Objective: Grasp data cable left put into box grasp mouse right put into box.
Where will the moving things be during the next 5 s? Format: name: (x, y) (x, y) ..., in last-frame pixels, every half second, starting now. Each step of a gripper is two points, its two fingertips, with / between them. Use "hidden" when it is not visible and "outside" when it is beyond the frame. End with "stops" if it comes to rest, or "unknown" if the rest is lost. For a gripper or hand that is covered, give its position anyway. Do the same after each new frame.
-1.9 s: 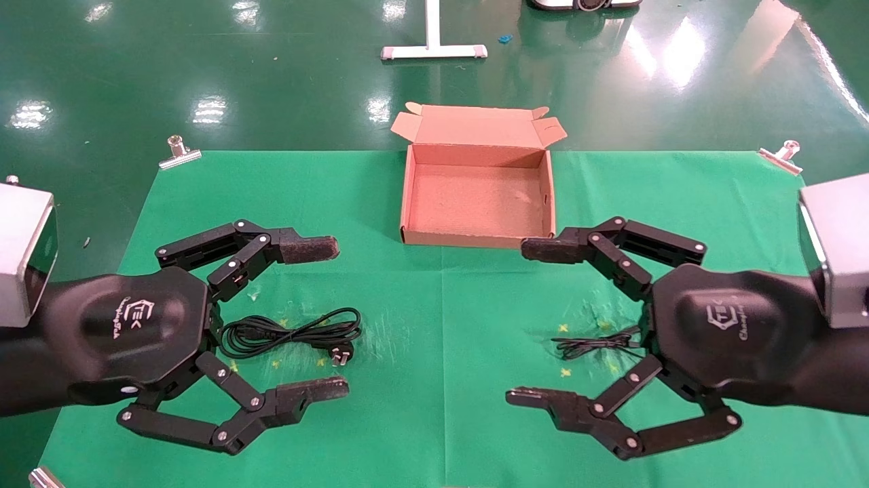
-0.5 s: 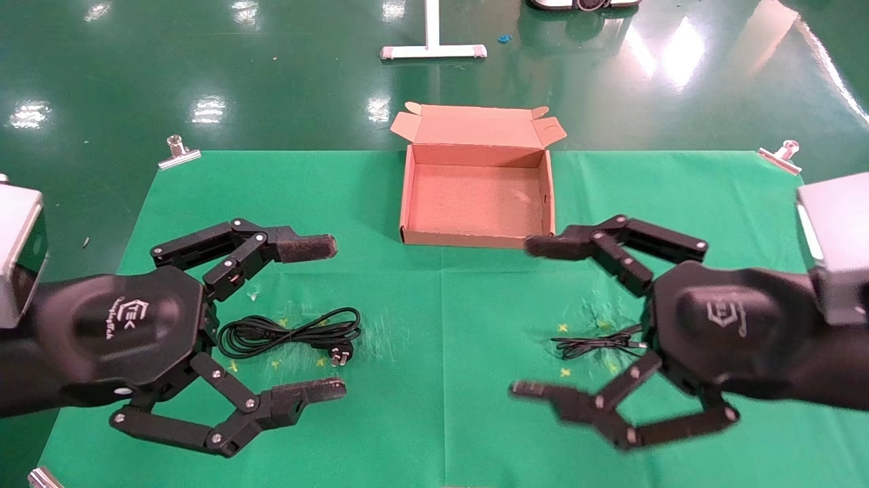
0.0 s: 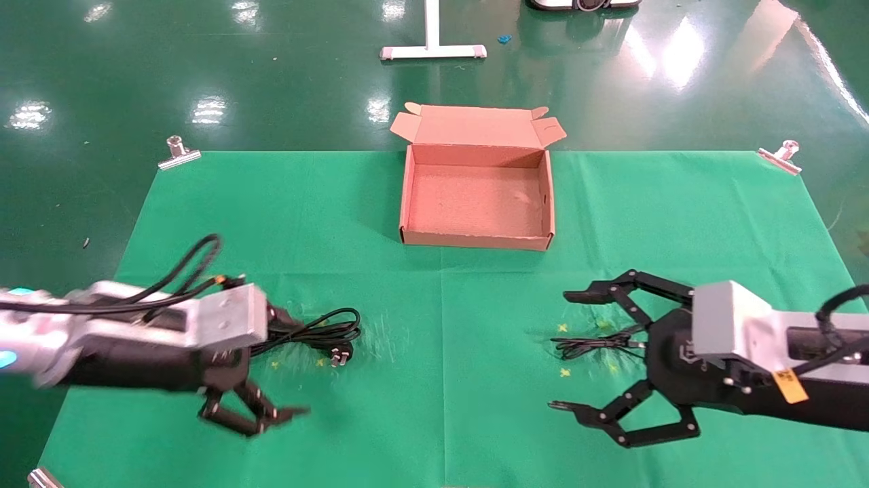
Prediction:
coiled black power cable: (291, 336) (291, 336) (291, 336) (291, 336) (291, 336) (291, 336) (291, 327) (291, 317) (329, 290) (424, 234) (497, 195)
black mouse with bundled cord: (657, 327) (657, 327) (657, 327) (657, 327) (657, 327) (657, 327) (657, 325) (657, 322) (664, 305) (681, 263) (689, 220)
robot's left gripper: (311, 404)/(312, 337) (297, 356)/(294, 301) (286, 343)/(280, 291) (284, 342)/(278, 290) (284, 342)/(278, 290) (284, 342)/(278, 291) (286, 337)/(281, 296) (287, 326)/(284, 307) (295, 268)/(293, 260) (429, 185)/(427, 177) (482, 203)/(481, 195)
robot's right gripper: (568, 387)/(579, 305) (586, 379)/(599, 300) (595, 376)/(608, 300) (613, 386)/(622, 322) (588, 364)/(599, 310) (585, 363)/(595, 311) (583, 358)/(592, 313) (582, 346)/(587, 323) (587, 312)/(589, 306) (640, 213)/(642, 210) (681, 159)/(682, 156)

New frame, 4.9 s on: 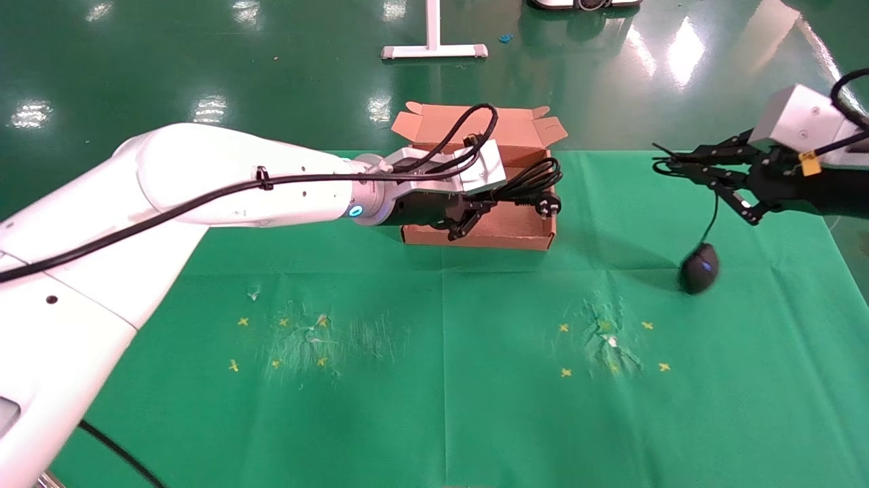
coiled black power cable: (500, 190) (485, 215) stops
black mouse with bundled cord: (695, 230) (663, 181) (608, 160) (490, 162) (479, 175) (487, 186) stops
robot's left gripper: (481, 202)/(479, 195) (448, 161)/(445, 148) (313, 89)/(298, 55) (295, 98)/(269, 45) (295, 102)/(264, 42) (295, 102)/(264, 42) (295, 102)/(265, 43) (295, 102)/(265, 43) (297, 106)/(267, 47) (327, 170)/(299, 118) (359, 238)/(334, 184)
robot's right gripper: (679, 169)/(681, 165) (673, 117)/(675, 113) (605, 86)/(607, 82) (476, 96)/(477, 92) (486, 164)/(487, 161) (487, 170)/(490, 161) (481, 204)/(492, 174) (481, 246)/(501, 194) (490, 288)/(513, 217) (517, 349)/(531, 253) (532, 379)/(540, 269)

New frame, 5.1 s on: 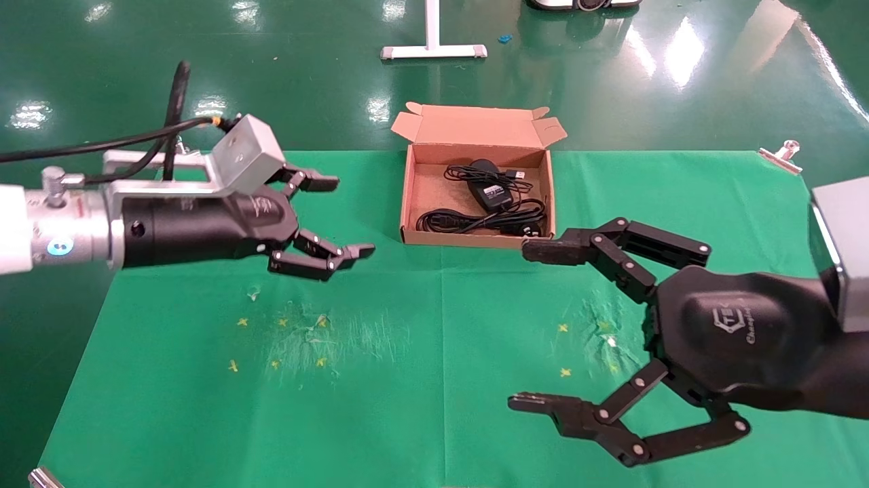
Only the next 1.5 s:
robot's left gripper: (364, 249)/(340, 194) (372, 301)/(353, 232) (341, 366)/(333, 262) (326, 386)/(322, 270)

